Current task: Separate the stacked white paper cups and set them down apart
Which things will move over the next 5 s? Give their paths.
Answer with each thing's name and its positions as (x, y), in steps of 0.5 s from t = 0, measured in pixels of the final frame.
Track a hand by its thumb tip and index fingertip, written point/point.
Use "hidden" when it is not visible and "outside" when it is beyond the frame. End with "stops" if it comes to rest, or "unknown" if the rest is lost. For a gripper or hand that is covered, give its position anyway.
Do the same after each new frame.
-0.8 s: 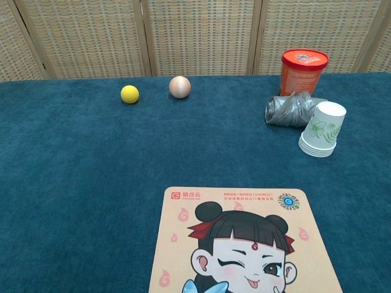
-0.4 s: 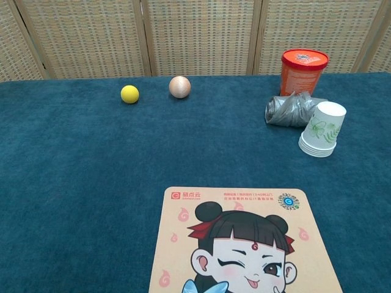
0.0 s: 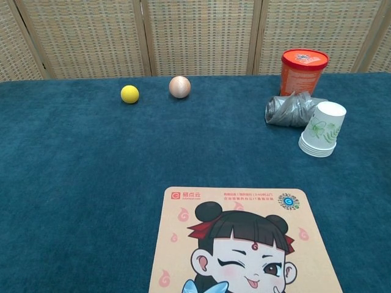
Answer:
single white paper cup: (323, 127) (323, 127) (323, 127) (323, 126) (316, 120) (244, 98) (186, 98) (163, 94) (171, 85) (180, 82) (186, 81)
stack of white paper cups: (321, 131) (321, 131) (321, 131) (321, 130) (314, 125) (241, 103) (180, 102) (156, 97) (164, 88) (172, 85) (179, 84)
left robot hand: outside outside outside outside outside outside outside (76, 96)/(97, 34) (105, 97)/(121, 46) (139, 88)/(148, 53) (147, 82)/(156, 58)
right robot hand: outside (362, 127)/(337, 85) (349, 128)/(327, 92) (333, 127)/(321, 100) (322, 121)/(314, 96) (255, 93)/(248, 66) (193, 85)/(199, 74) (169, 76)/(180, 73) (178, 66)/(188, 66) (188, 63)/(196, 64) (195, 62)/(203, 64)

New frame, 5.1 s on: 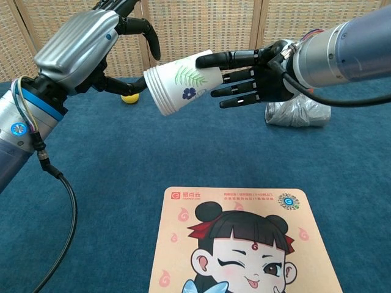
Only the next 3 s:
single white paper cup: (188, 81) (192, 79) (197, 78) (206, 75) (236, 66) (281, 78) (324, 109)
stack of white paper cups: (180, 84) (185, 82) (188, 79) (191, 78) (137, 90) (73, 101) (44, 134)
left robot hand: (148, 81)/(158, 59) (153, 76)/(161, 60) (157, 72)/(166, 57) (161, 71)/(168, 58) (122, 78)/(140, 60) (65, 85)/(84, 76) (46, 117)/(63, 112)
right robot hand: (196, 62)/(204, 64) (202, 62)/(209, 63) (208, 63)/(214, 63) (216, 59)/(222, 60) (246, 53)/(255, 51) (289, 70)/(299, 54) (331, 109)/(324, 84)

